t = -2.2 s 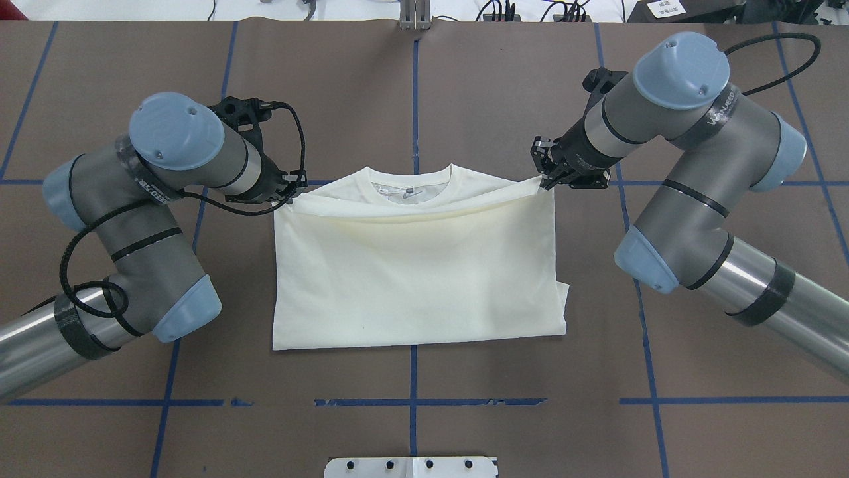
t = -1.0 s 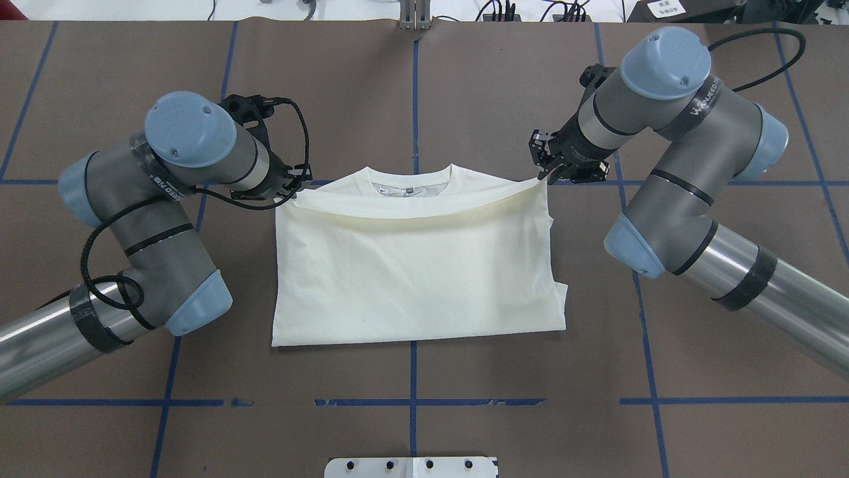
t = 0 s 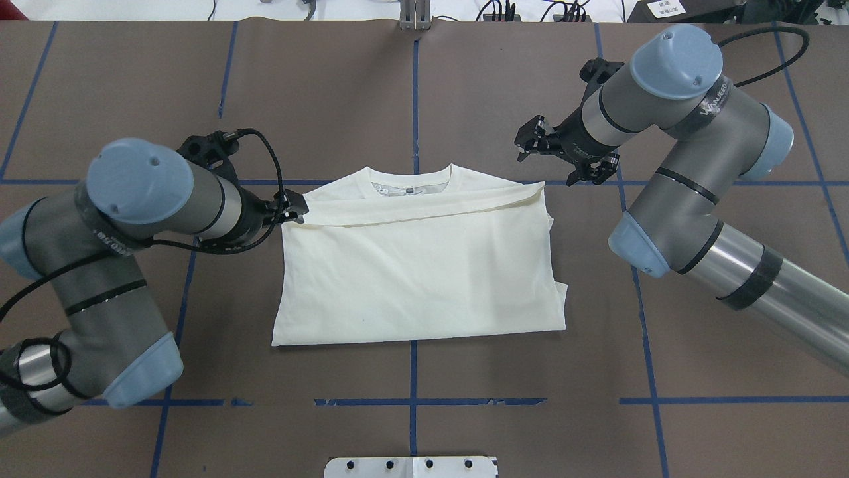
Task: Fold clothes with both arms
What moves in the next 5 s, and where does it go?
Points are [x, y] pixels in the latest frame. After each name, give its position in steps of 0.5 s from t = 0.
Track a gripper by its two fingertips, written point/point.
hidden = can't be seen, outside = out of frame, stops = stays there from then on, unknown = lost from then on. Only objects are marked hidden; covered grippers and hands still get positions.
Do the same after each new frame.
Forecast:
robot's left gripper: [252, 240]/[300, 219] [266, 331]/[307, 297] [256, 350]/[290, 318] [264, 358]/[292, 332] [279, 346]/[280, 346] [277, 333]/[278, 333] [268, 321]/[271, 319] [251, 339]/[290, 308] [256, 346]/[298, 312] stops
robot's right gripper: [522, 158]/[566, 180] [521, 158]/[566, 180] [520, 158]/[565, 180] [522, 158]/[566, 179] [524, 154]/[568, 177] [528, 150]/[572, 173] [529, 151]/[573, 173] [529, 151]/[573, 174] [538, 176]/[583, 197] [541, 244]/[587, 262] [519, 293]/[565, 311]

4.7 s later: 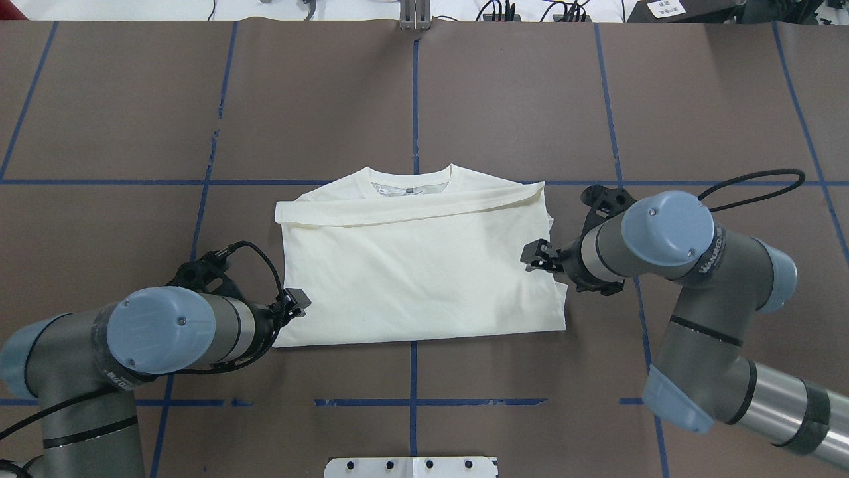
cream T-shirt: [418, 259] [418, 259] [418, 259] [423, 264] [457, 299] [483, 340] stops
robot's left gripper: [256, 345]/[300, 311] [253, 345]/[298, 310] [255, 344]/[300, 309] [254, 344]/[299, 308] [255, 344]/[300, 309] [258, 345]/[303, 310] [275, 377]/[321, 343] [293, 389]/[337, 356] [295, 362]/[337, 330] [302, 353]/[340, 325] [315, 344]/[332, 332]
robot's right gripper: [530, 266]/[576, 285] [521, 299]/[567, 317] [530, 305]/[574, 322] [547, 318]/[557, 322] [576, 377]/[582, 379] [578, 471]/[591, 476] [559, 416]/[605, 437] [545, 340]/[594, 370] [543, 326]/[591, 356] stops

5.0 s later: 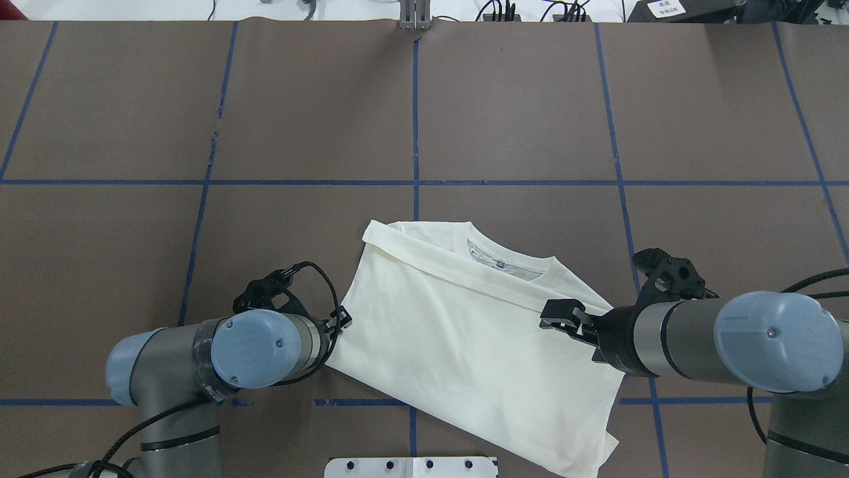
cream T-shirt: [483, 340] [480, 340] [463, 322] [442, 277] [427, 239] [423, 227] stops
robot's left gripper: [313, 346]/[334, 330] [323, 335]/[325, 334] [319, 272]/[321, 270] [336, 176]/[338, 174] [356, 113]/[358, 112] [362, 101]/[366, 99] [328, 112]/[366, 97] [288, 148]/[337, 131] [281, 175]/[336, 158] [280, 179]/[336, 161] [282, 182]/[338, 164]
robot's right gripper: [543, 322]/[591, 352] [543, 321]/[591, 352] [544, 319]/[592, 349] [549, 307]/[597, 339] [552, 301]/[599, 333] [552, 297]/[598, 329] [519, 273]/[564, 303] [481, 273]/[532, 288] [466, 295]/[517, 295] [475, 321]/[525, 317] [481, 326]/[531, 322]

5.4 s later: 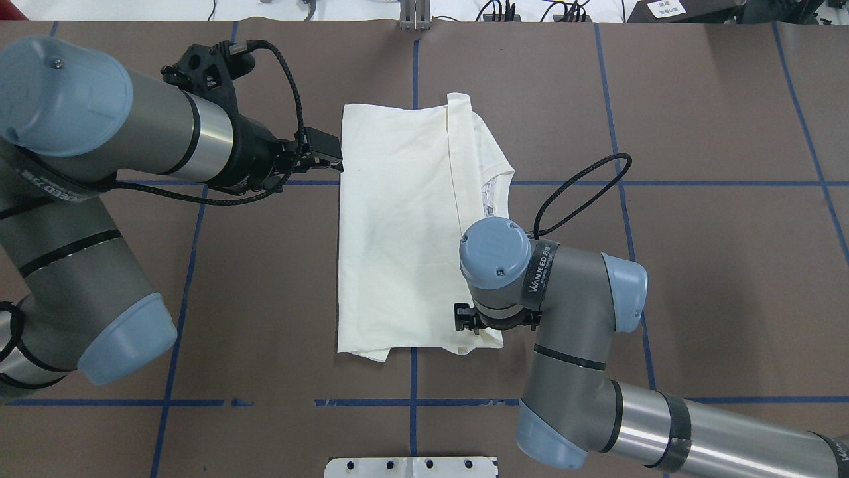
robot's left gripper: [283, 183]/[338, 165] [284, 183]/[339, 165] [286, 185]/[341, 166] [293, 195]/[348, 177] [298, 198]/[352, 180] [299, 202]/[353, 184] [290, 227]/[343, 208] [314, 323]/[362, 296] [322, 339]/[365, 311] [326, 339]/[366, 314] [329, 349]/[367, 325]
robot's right gripper: [479, 329]/[530, 325] [481, 333]/[532, 329] [491, 332]/[542, 328] [516, 323]/[567, 318] [525, 309]/[577, 305] [508, 268]/[562, 262] [493, 244]/[548, 237] [483, 252]/[542, 251] [477, 250]/[535, 253] stops

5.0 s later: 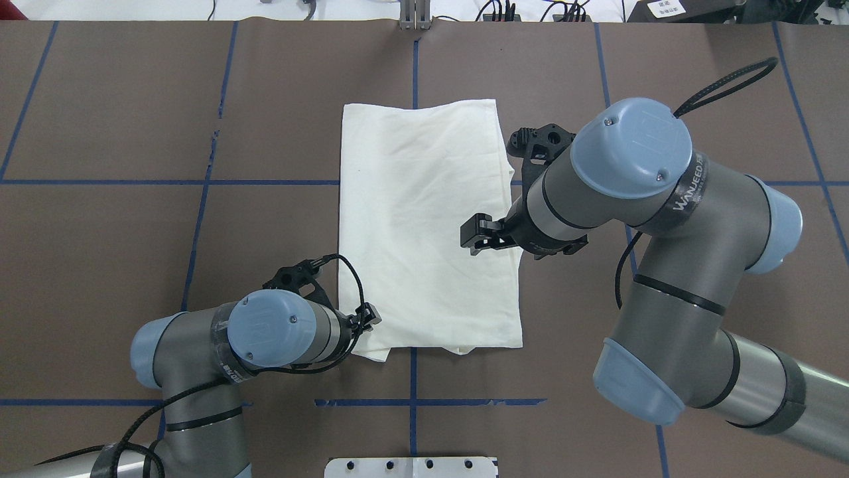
robot's left gripper: [328, 348]/[367, 324] [338, 349]/[367, 332] [352, 342]/[355, 340] [357, 342]/[359, 341] stops
robot's right gripper: [474, 249]/[532, 253] [474, 249]/[532, 253] [475, 249]/[533, 253] [460, 279]/[516, 292] [447, 324]/[497, 349] [456, 320]/[501, 346] [465, 321]/[509, 346] [468, 321]/[512, 347] [469, 322]/[511, 347] [470, 323]/[500, 341] [479, 326]/[481, 327]

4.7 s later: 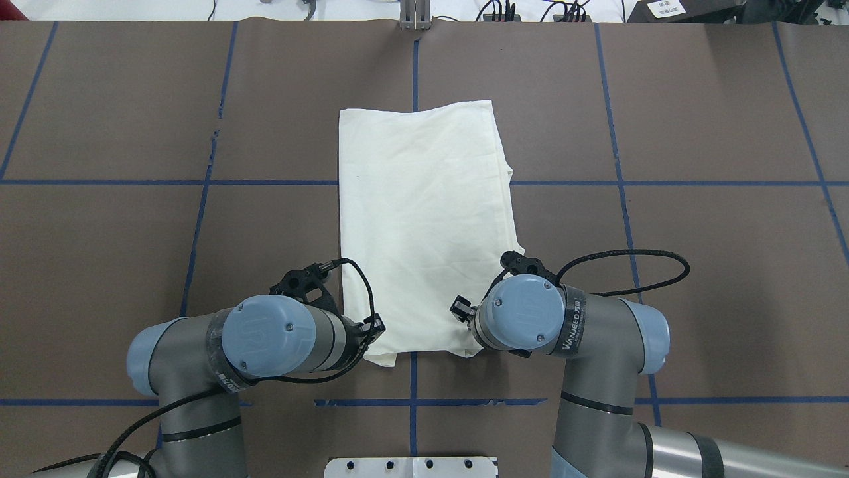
cream T-shirt: [427, 232] [427, 235] [427, 252] [427, 299] [426, 278] [426, 256] [427, 235] [427, 224] stops
robot's left gripper: [361, 344]/[363, 343] [361, 344]/[363, 343] [365, 350]/[367, 349] [369, 411]/[372, 410] [369, 384]/[372, 383] [367, 269]/[369, 268] [364, 188]/[366, 186] [359, 169]/[375, 155] [334, 159]/[371, 129] [348, 198]/[384, 172] [361, 223]/[396, 203]
robot's right gripper: [472, 323]/[496, 338] [476, 324]/[478, 325] [477, 335]/[479, 336] [478, 390]/[480, 391] [483, 341]/[484, 342] [480, 260]/[481, 261] [468, 189]/[470, 190] [460, 164]/[476, 177] [482, 113]/[521, 143] [528, 85]/[569, 112] [550, 71]/[594, 96]

